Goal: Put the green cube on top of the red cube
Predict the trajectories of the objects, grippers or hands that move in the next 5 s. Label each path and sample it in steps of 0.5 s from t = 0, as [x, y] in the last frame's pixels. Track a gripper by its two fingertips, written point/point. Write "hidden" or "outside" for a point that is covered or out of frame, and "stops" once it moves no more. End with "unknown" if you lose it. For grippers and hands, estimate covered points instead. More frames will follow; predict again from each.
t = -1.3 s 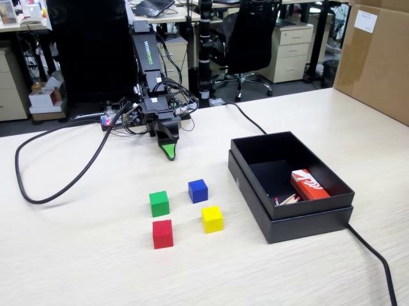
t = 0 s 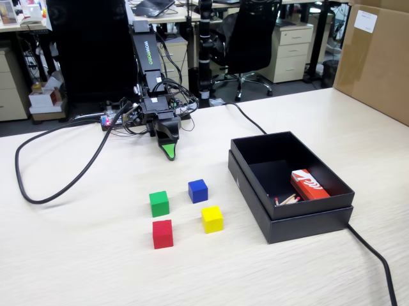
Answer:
green cube: [159, 204] [159, 204] [159, 204] [159, 204] [159, 204] [159, 204] [159, 204] [159, 203] [158, 201] [156, 193] [157, 201]
black robot gripper: [172, 159]/[176, 141] [172, 159]/[176, 141] [172, 159]/[175, 142] [165, 153]/[166, 146] [157, 147]/[157, 150] [154, 170]/[154, 179] [158, 193]/[158, 206] [157, 195]/[158, 209] [157, 198]/[158, 213] [154, 191]/[155, 205] [155, 199]/[156, 214]

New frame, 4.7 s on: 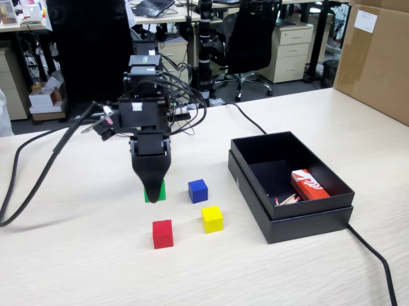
green cube: [155, 189] [158, 208] [159, 210] [160, 213] [161, 219] stops
black robot gripper: [153, 187]/[153, 201] [156, 207]/[158, 222] [157, 209]/[159, 224] [158, 210]/[159, 226] [158, 211]/[160, 228] [159, 202]/[161, 215] [165, 160]/[167, 160] [172, 140]/[177, 135] [175, 149]/[181, 143] [174, 156]/[181, 143] [174, 157]/[181, 142]

